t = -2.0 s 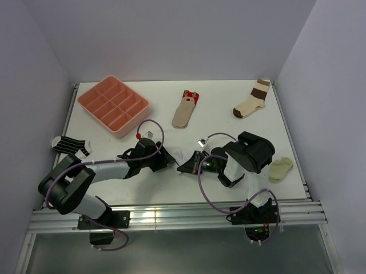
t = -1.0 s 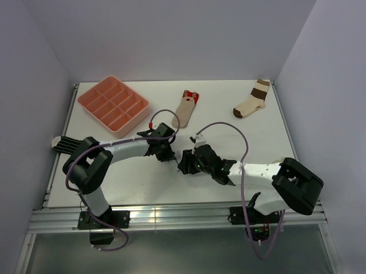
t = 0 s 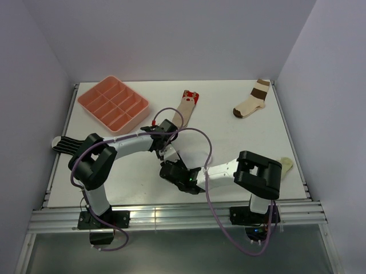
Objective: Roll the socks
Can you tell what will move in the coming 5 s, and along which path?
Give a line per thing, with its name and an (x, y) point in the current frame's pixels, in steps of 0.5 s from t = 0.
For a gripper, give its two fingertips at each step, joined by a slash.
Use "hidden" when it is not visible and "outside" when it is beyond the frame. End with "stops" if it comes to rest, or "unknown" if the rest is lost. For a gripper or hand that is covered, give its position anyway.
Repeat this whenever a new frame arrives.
robot's left gripper: (169, 160)/(172, 159) (165, 162)/(172, 160) (155, 167)/(166, 159) (164, 169)/(173, 163) (172, 165)/(179, 161) (174, 164)/(176, 163) (171, 164)/(173, 163) (166, 163)/(168, 162) (165, 162)/(167, 161) (165, 162)/(167, 161) (159, 165)/(170, 161)
robot's right gripper: (171, 168)/(177, 164) (176, 169)/(176, 169) (179, 172)/(179, 172) (180, 172)/(180, 172) (180, 172)/(180, 172) (179, 171)/(181, 171) (189, 159)/(193, 159) (187, 151)/(191, 151) (176, 162)/(183, 159) (170, 172)/(175, 169) (175, 173)/(175, 173)

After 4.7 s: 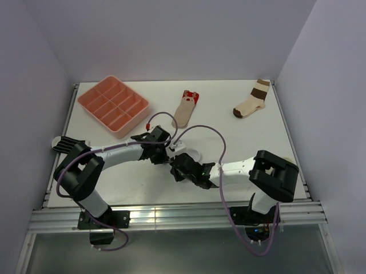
robot's left gripper: (165, 162)/(167, 161) (156, 167)/(169, 161) (158, 168)/(170, 162) (161, 168)/(171, 163) (168, 164)/(172, 162) (171, 162)/(173, 161) (172, 161)/(174, 161) (172, 162)/(173, 161) (171, 162)/(174, 161) (157, 168)/(170, 161) (156, 170)/(167, 164)
robot's right gripper: (173, 171)/(173, 171) (176, 174)/(176, 174) (176, 174)/(176, 174) (176, 174)/(176, 174) (176, 174)/(176, 174) (177, 172)/(182, 172) (174, 168)/(182, 164) (169, 168)/(175, 165) (173, 167)/(175, 167) (175, 171)/(176, 171) (175, 170)/(175, 170)

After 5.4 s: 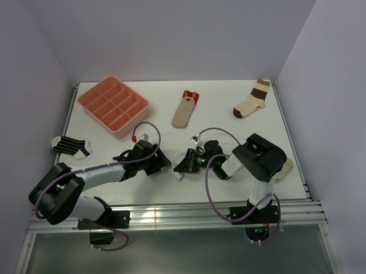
robot's left gripper: (160, 168)/(170, 163) (169, 165)/(174, 162) (172, 164)/(177, 162) (172, 164)/(177, 162) (168, 165)/(178, 162) (157, 165)/(172, 159) (161, 169)/(173, 164) (169, 167)/(178, 162) (173, 164)/(177, 163) stops
robot's right gripper: (175, 170)/(176, 170) (177, 169)/(178, 169) (181, 168)/(189, 166) (176, 172)/(184, 168) (180, 172)/(180, 172) (181, 171)/(181, 171) (180, 170)/(180, 170) (180, 170)/(180, 170) (182, 170)/(187, 169) (179, 167)/(187, 162) (176, 173)/(183, 168)

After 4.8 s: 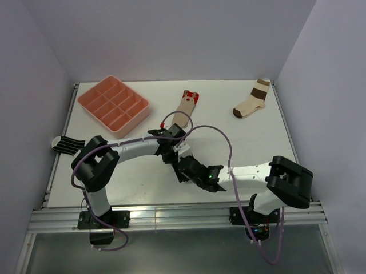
robot's left gripper: (174, 163)/(178, 162) (172, 164)/(180, 163) (154, 163)/(169, 156) (154, 168)/(167, 161) (161, 167)/(169, 162) (168, 164)/(173, 161) (170, 163)/(176, 160) (170, 163)/(177, 161) (160, 166)/(173, 160) (158, 170)/(169, 163) (166, 166)/(174, 161)
robot's right gripper: (176, 171)/(184, 166) (180, 170)/(180, 170) (178, 172)/(179, 171) (175, 171)/(176, 170) (175, 171)/(176, 171) (178, 168)/(184, 166) (176, 168)/(183, 163) (177, 171)/(181, 168) (179, 170)/(179, 170) (177, 168)/(177, 168) (176, 168)/(176, 168)

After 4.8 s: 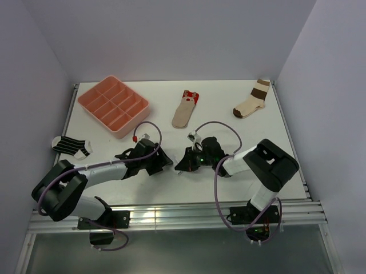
white sock: (178, 163) (178, 163) hidden hidden hidden (174, 164) (175, 164) (176, 163) (168, 143) (143, 113) (116, 99)
robot's left gripper: (162, 168)/(172, 162) (170, 165)/(176, 160) (170, 164)/(177, 160) (171, 164)/(177, 160) (171, 164)/(178, 160) (167, 166)/(180, 158) (169, 165)/(179, 158) (177, 160)/(179, 159) (166, 148)/(170, 147) (140, 102)/(144, 102) (112, 86)/(116, 87)
robot's right gripper: (176, 168)/(176, 168) (178, 167)/(182, 165) (175, 167)/(183, 162) (176, 172)/(183, 167) (176, 170)/(182, 166) (176, 169)/(180, 167) (176, 169)/(179, 167) (176, 168)/(180, 167) (180, 158)/(190, 154) (193, 149)/(208, 142) (195, 146)/(210, 140)

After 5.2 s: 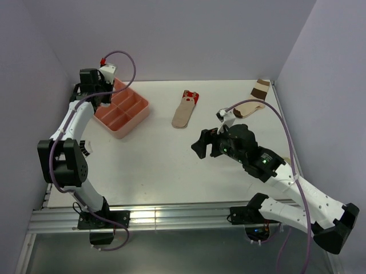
white sock: (106, 102) (107, 114) (110, 118) (113, 119) (115, 119) (115, 119) (115, 119) (115, 119) hidden (115, 119) (115, 119)
tan sock with red cuff: (185, 110) (185, 110) (185, 110) (185, 110) (185, 110) (185, 110) (185, 110) (185, 111) (187, 121) (179, 146) (178, 152)
robot's left gripper: (107, 94)/(111, 95) (110, 109)/(113, 110) (112, 114)/(115, 116) (112, 117)/(117, 119) (109, 114)/(119, 118) (99, 96)/(114, 99) (88, 96)/(107, 88) (101, 114)/(119, 107) (121, 135)/(138, 130) (130, 152)/(146, 144) (129, 156)/(144, 147)
robot's right gripper: (192, 145)/(208, 140) (189, 141)/(205, 137) (188, 141)/(204, 137) (189, 140)/(205, 136) (189, 140)/(205, 136) (190, 133)/(206, 129) (182, 115)/(191, 114) (177, 120)/(183, 119) (182, 134)/(186, 134) (173, 165)/(179, 163) (173, 162)/(178, 159)

